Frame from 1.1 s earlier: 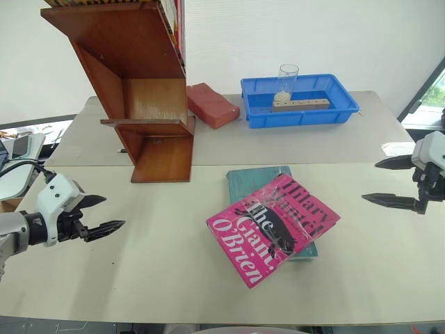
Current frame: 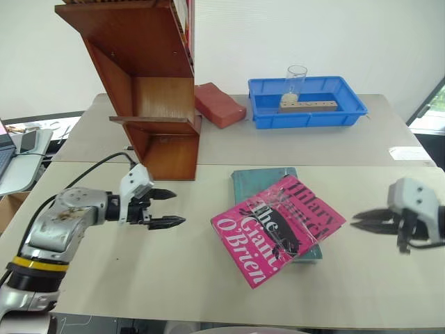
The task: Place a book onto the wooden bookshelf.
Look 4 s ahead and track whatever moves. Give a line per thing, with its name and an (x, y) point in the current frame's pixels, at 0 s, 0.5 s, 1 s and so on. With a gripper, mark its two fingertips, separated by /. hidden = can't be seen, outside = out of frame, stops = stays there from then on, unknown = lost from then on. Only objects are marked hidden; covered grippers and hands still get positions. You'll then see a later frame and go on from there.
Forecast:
pink paperback book: (270, 225) (270, 225) (258, 219) (246, 207) (234, 182) (202, 131) (174, 94) (161, 106) (157, 106)
left gripper: (177, 195)/(186, 220) (208, 202)/(216, 212) (232, 213)/(228, 216) (230, 204)/(226, 208) (218, 185)/(216, 191) (188, 128)/(185, 140) (160, 82)/(158, 104) (137, 79)/(145, 121) (86, 67)/(113, 115)
right gripper: (353, 217)/(350, 224) (323, 235)/(323, 237) (307, 209)/(307, 212) (303, 196)/(303, 198) (314, 179)/(314, 181) (318, 142)/(318, 145) (321, 113)/(321, 116) (320, 113)/(320, 115) (316, 116)/(316, 119)

